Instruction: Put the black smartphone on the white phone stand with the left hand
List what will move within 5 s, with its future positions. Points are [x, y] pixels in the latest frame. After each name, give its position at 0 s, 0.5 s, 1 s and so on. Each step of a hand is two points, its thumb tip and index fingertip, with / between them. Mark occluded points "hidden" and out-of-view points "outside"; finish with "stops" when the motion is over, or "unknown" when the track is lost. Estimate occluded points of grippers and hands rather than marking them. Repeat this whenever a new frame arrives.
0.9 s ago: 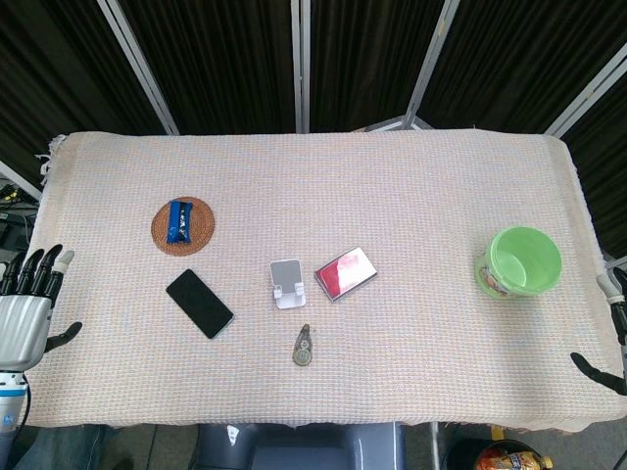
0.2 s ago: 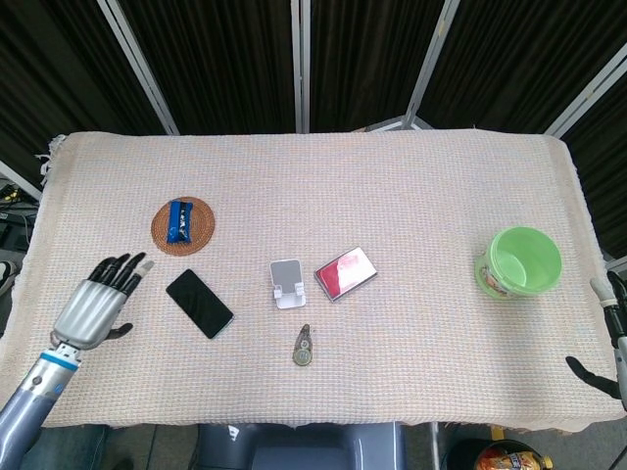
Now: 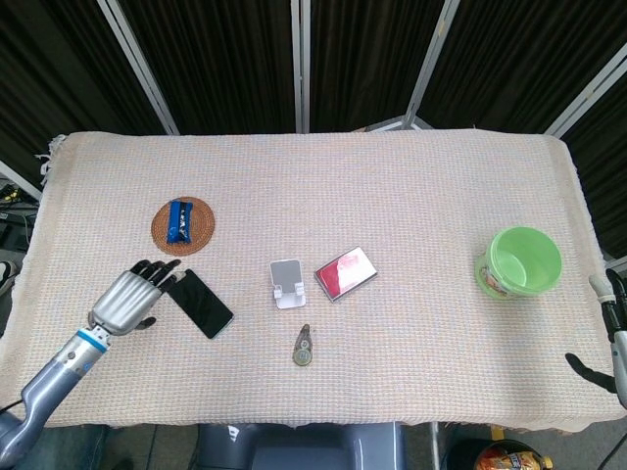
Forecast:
black smartphone: [200, 304] [200, 304] [197, 305] [195, 304] [198, 280] [228, 250] [265, 254] [277, 258] [281, 261] stops
left robot hand: [155, 319]/[184, 274] [181, 327]/[213, 293] [186, 327]/[218, 297] [183, 325]/[216, 294] [190, 299]/[222, 277] [217, 270]/[252, 251] [248, 269]/[285, 255] [259, 272]/[297, 258] [263, 273]/[301, 260] [263, 273]/[312, 256] [243, 264]/[279, 222]
right robot hand: [566, 354]/[591, 277] [567, 354]/[592, 276] [568, 353]/[592, 276] [566, 355]/[591, 277] [569, 356]/[595, 278] [575, 358]/[605, 279] [583, 358]/[613, 277] [585, 358]/[617, 276] [587, 358]/[620, 277] [589, 359]/[621, 278] [583, 360]/[615, 278]

